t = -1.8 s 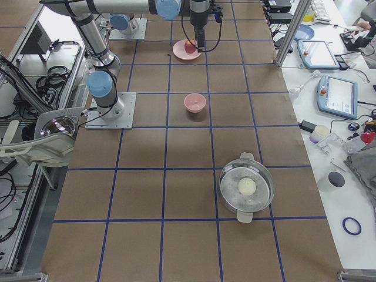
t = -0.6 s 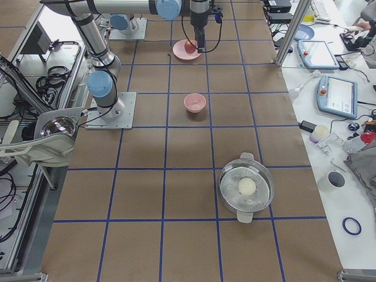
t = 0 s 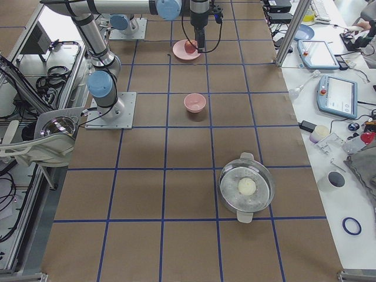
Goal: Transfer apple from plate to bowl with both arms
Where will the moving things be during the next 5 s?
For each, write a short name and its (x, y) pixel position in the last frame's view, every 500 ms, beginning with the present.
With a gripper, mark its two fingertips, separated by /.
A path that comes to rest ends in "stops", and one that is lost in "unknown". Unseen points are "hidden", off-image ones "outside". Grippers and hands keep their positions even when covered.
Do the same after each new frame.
red apple: (190, 47) (190, 47) (190, 47) (190, 47) hidden hidden hidden (190, 47) (194, 41) (199, 34) (202, 30)
small pink bowl: (195, 103) (195, 103) (195, 103) (195, 103) (195, 103) (195, 103) (195, 103) (195, 103) (196, 101) (197, 99) (198, 94)
robot's left gripper: outside outside outside (204, 7)/(207, 13) (199, 28)/(201, 36) (194, 38)/(197, 46) (193, 43)/(195, 51) (193, 45)/(194, 51) (197, 41)/(198, 48) (202, 34)/(204, 40) (205, 26)/(207, 33)
robot's right gripper: (198, 41)/(200, 53) (198, 41)/(200, 53) (197, 41)/(200, 53) (198, 48)/(201, 60) (210, 77)/(211, 91) (207, 91)/(207, 106) (199, 96)/(200, 110) (201, 98)/(202, 111) (197, 101)/(198, 114) (196, 105)/(197, 112) (199, 103)/(199, 104)

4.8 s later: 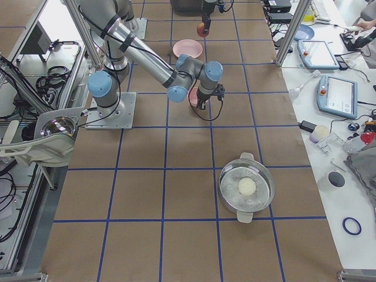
red apple: (203, 29) (202, 30) (201, 31) hidden hidden (197, 57) (196, 68) (195, 70) stops
small pink bowl: (198, 98) (198, 85) (197, 73) stops
robot's left gripper: (205, 28)/(206, 35) (204, 26)/(206, 32) (203, 30)/(206, 36) (202, 33)/(205, 39) (201, 41)/(205, 47) (198, 54)/(203, 60) (196, 66)/(202, 71) (195, 67)/(201, 73) (196, 63)/(202, 70) (195, 49)/(200, 56) (187, 25)/(187, 32)
robot's right gripper: (198, 106)/(198, 107) (201, 90)/(201, 91) (200, 78)/(200, 79) (196, 80)/(196, 81) (195, 75)/(196, 83) (202, 71)/(203, 84) (206, 74)/(206, 87) (206, 72)/(206, 85) (203, 65)/(203, 78) (205, 59)/(204, 72) (208, 54)/(206, 66)

